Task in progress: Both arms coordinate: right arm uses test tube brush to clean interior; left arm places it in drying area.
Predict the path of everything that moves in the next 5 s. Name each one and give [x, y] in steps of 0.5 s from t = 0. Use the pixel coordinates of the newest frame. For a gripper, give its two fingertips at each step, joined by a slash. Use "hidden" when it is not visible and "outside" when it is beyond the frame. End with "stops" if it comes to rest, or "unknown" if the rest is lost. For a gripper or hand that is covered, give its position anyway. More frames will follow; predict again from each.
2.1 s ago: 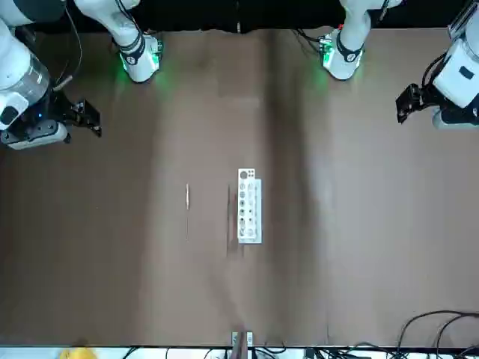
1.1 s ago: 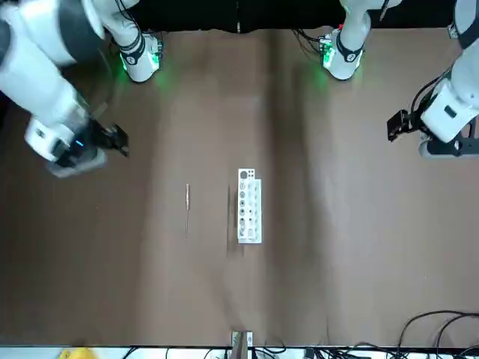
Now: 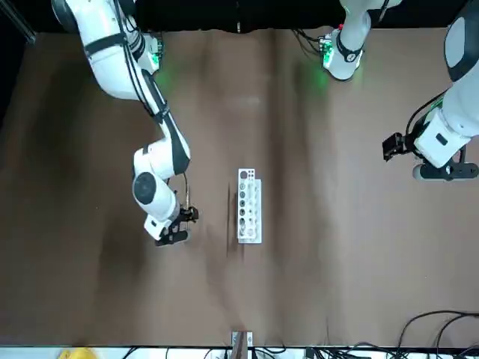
thin test tube brush: [187, 212] [187, 212] [187, 212] [188, 212] [187, 212] [190, 208] [198, 205] [212, 203] [227, 201] [235, 201] [240, 202]
left gripper: [196, 221]/[188, 220] [195, 222]/[187, 221] [194, 223]/[186, 222] [192, 222]/[188, 222] [191, 221]/[188, 221] [194, 212]/[191, 213] [204, 208]/[202, 210] [218, 204]/[217, 207] [232, 199]/[232, 202] [240, 197]/[240, 201] [244, 199]/[244, 202]
right gripper: [385, 161]/[394, 155] [382, 162]/[390, 156] [378, 162]/[386, 156] [377, 162]/[385, 156] [377, 162]/[385, 156] [376, 162]/[384, 156] [373, 161]/[382, 155] stops

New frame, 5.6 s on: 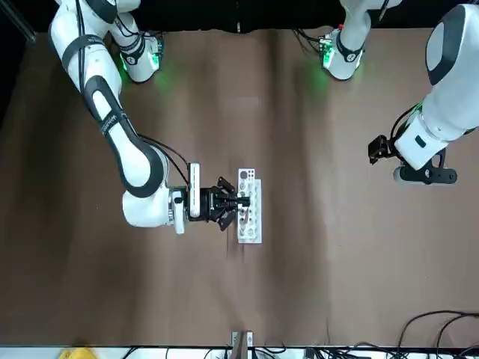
thin test tube brush: [245, 203] [244, 206] [243, 208] [244, 208] [245, 208] [244, 210] [243, 212] [242, 216] stops
left gripper: [249, 200]/[249, 203] [248, 202]/[248, 205] [247, 204]/[247, 207] [248, 204]/[248, 207] [249, 204]/[249, 207] [248, 206]/[248, 209] [247, 209]/[247, 212] [244, 213]/[244, 216] stops
right gripper: [372, 165]/[380, 158] [371, 165]/[379, 158] [371, 165]/[379, 158] [371, 165]/[379, 158] [370, 167]/[379, 161] [370, 167]/[379, 161] [370, 167]/[379, 161] [370, 168]/[378, 162] [370, 169]/[378, 162] [369, 170]/[377, 163] [361, 169]/[369, 167]

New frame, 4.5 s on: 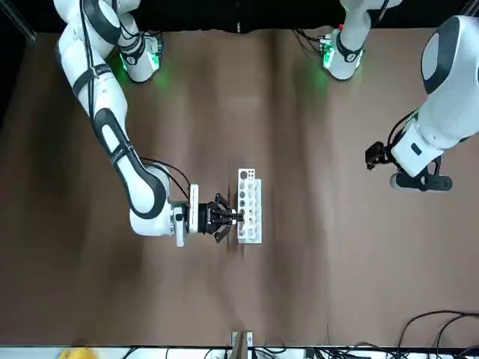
thin test tube brush: [241, 219] [241, 220] [240, 217] [238, 212] [240, 207] [236, 207] [213, 218] [192, 229] [189, 226] [186, 223] [187, 221]
left gripper: [243, 216]/[243, 219] [243, 217]/[243, 220] [241, 213]/[241, 216] [239, 208]/[239, 211] [242, 204]/[242, 207] [238, 204]/[238, 207] [216, 217]/[216, 220] [196, 230]/[196, 233] [193, 230]/[193, 233] stops
right gripper: [369, 170]/[377, 163] [360, 169]/[369, 167] [350, 171]/[359, 186] [336, 177]/[344, 211] [312, 194]/[313, 230] [285, 211]/[287, 245] [268, 209]/[268, 242] [251, 208]/[251, 239] [247, 210]/[248, 239] [244, 211]/[245, 238] [241, 214]/[243, 238]

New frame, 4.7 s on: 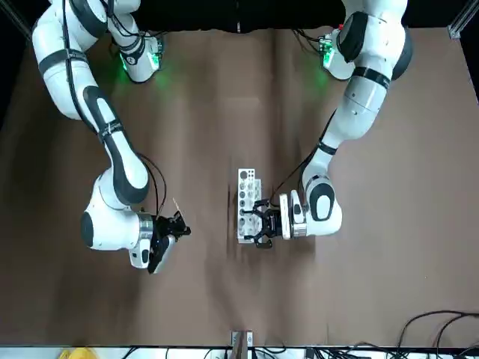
thin test tube brush: [185, 222] [188, 220] [190, 219] stops
left gripper: [190, 230]/[189, 233] [192, 229]/[191, 232] [194, 229]/[192, 231] [195, 229]/[192, 230] [183, 227]/[181, 228] [171, 224]/[169, 227] [156, 216]/[154, 217] [132, 189]/[129, 188] [103, 154]/[99, 151] [93, 127]/[89, 124] [82, 130]/[79, 126]
right gripper: [242, 212]/[244, 238] [241, 215]/[242, 238] [239, 218]/[240, 238] [237, 221]/[238, 238] [239, 223]/[239, 237] [240, 226]/[240, 237] [240, 227]/[240, 236] [238, 226]/[238, 235] [237, 224]/[237, 233] [241, 226]/[242, 233] [244, 228]/[245, 233]

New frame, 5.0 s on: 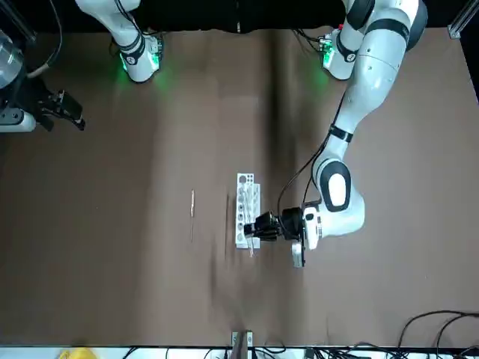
clear glass test tube: [248, 223] [253, 225] [255, 224] [256, 224] [257, 224] [258, 229] stops
left gripper: [82, 130]/[79, 126] [71, 124]/[67, 121] [71, 127]/[67, 124] [72, 131]/[68, 128] [73, 134]/[69, 131] stops
right gripper: [244, 228]/[245, 233] [251, 234]/[252, 237] [252, 233]/[253, 236] [254, 231]/[253, 235] [254, 230]/[254, 234] [254, 235]/[254, 239] stops

